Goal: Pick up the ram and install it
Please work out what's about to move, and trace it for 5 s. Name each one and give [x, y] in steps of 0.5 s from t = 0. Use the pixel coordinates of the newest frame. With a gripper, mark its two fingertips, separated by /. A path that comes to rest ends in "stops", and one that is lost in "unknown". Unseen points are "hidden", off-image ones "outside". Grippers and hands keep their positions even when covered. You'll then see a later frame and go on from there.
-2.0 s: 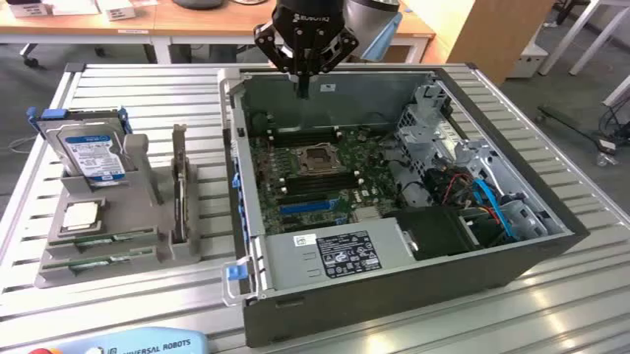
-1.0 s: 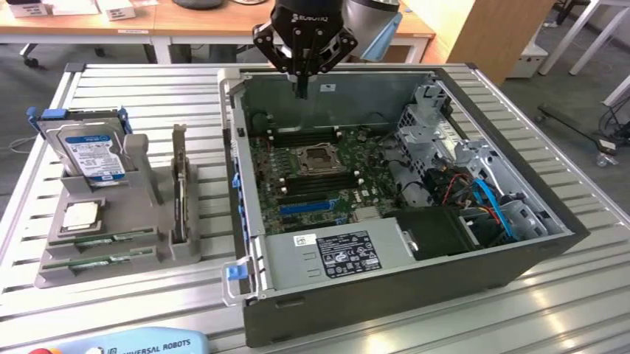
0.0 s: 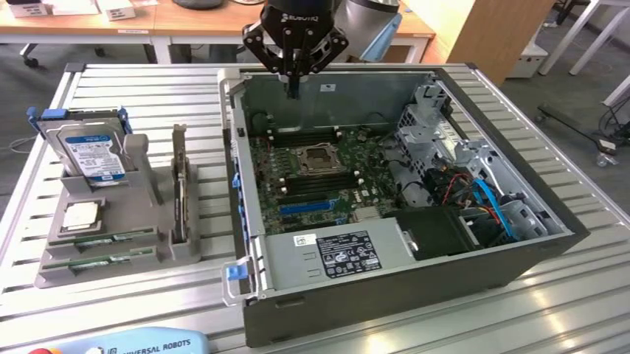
gripper: [292, 95]/[292, 95] [285, 95]/[285, 95] [278, 95]/[277, 95] [270, 96]/[270, 96] [263, 96]/[263, 96] [256, 96]/[256, 96] [249, 97]/[249, 97] [243, 97]/[243, 97] [237, 97]/[237, 97] [231, 98]/[230, 98] [223, 98]/[223, 98]

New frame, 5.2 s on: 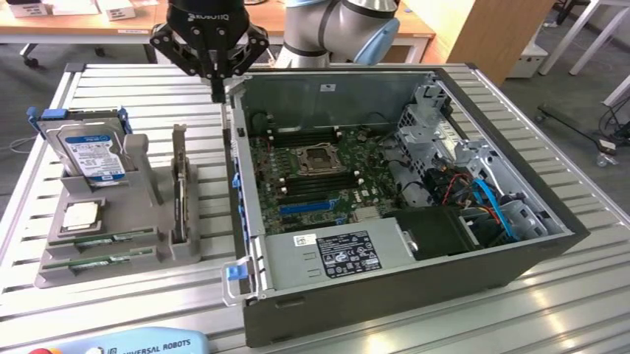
gripper: [220, 98]/[220, 98] [212, 99]/[212, 99] [203, 99]/[203, 99] [195, 100]/[194, 100] [186, 100]/[186, 100] [178, 100]/[178, 100] [169, 101]/[169, 101] [160, 101]/[160, 101] [151, 102]/[151, 102] [141, 103]/[141, 103] [131, 103]/[131, 103]

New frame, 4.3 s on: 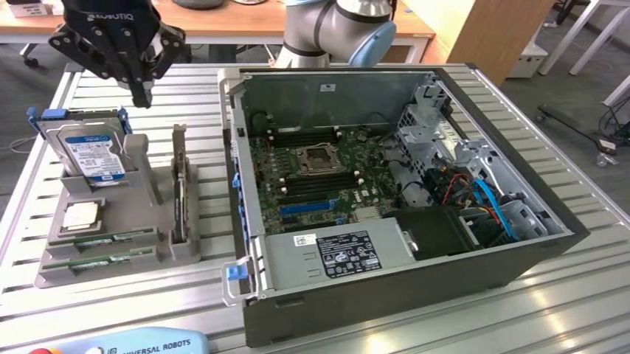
gripper: [145, 102]/[145, 102] [135, 103]/[135, 103] [125, 104]/[124, 104] [114, 104]/[114, 104] [104, 105]/[104, 105] [94, 105]/[94, 105] [85, 106]/[85, 106] [82, 106]/[82, 106] stops

